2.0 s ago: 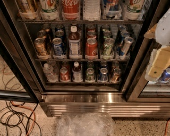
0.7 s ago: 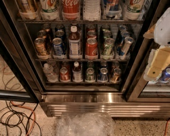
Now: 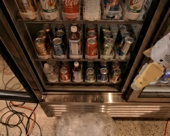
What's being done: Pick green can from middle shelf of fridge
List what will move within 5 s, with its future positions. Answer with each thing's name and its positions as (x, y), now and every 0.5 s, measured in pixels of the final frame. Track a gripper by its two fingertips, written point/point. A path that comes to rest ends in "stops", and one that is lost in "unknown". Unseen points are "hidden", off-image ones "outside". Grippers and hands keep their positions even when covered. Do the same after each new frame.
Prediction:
robot gripper: (134, 88)/(144, 53) (131, 86)/(143, 52) (128, 86)/(144, 54) (117, 79)/(137, 53) (115, 76)/(138, 51) (114, 75)/(138, 52) (110, 72)/(136, 53) (107, 72)/(132, 55) (101, 72)/(126, 56) (99, 72)/(123, 56) (96, 72)/(121, 56)

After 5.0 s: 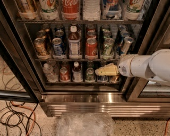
green soda can: (108, 47) (108, 47) (108, 47) (108, 47) (108, 47) (108, 47) (107, 47) (106, 46) (105, 46) stops
robot gripper: (96, 72)/(121, 56) (96, 70)/(121, 53) (96, 67)/(121, 51) (93, 63)/(118, 48) (92, 61)/(117, 46) (91, 59)/(116, 45) (90, 58)/(114, 43) (90, 57)/(113, 43) (91, 56)/(112, 43) stops

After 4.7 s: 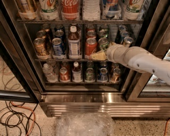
green soda can: (104, 46) (104, 46) (104, 46) (104, 47) (103, 44) (103, 39) (102, 34) (103, 34) (103, 35) (106, 39) (113, 46)
robot gripper: (91, 56)/(111, 43) (91, 56)/(111, 43) (92, 56)/(110, 44) (96, 52)/(110, 44) (97, 47)/(109, 41) (96, 42)/(109, 36) (96, 36)/(109, 30) (96, 35)/(110, 29) (96, 37)/(110, 31) (98, 41)/(112, 35) (106, 48)/(118, 42)

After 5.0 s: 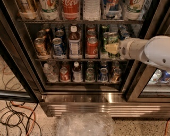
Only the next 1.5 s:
green soda can: (113, 46) (111, 47) (108, 48) (106, 48)
robot gripper: (106, 48)/(118, 42) (103, 48)/(116, 43) (100, 49)/(114, 44) (98, 50)/(112, 44)

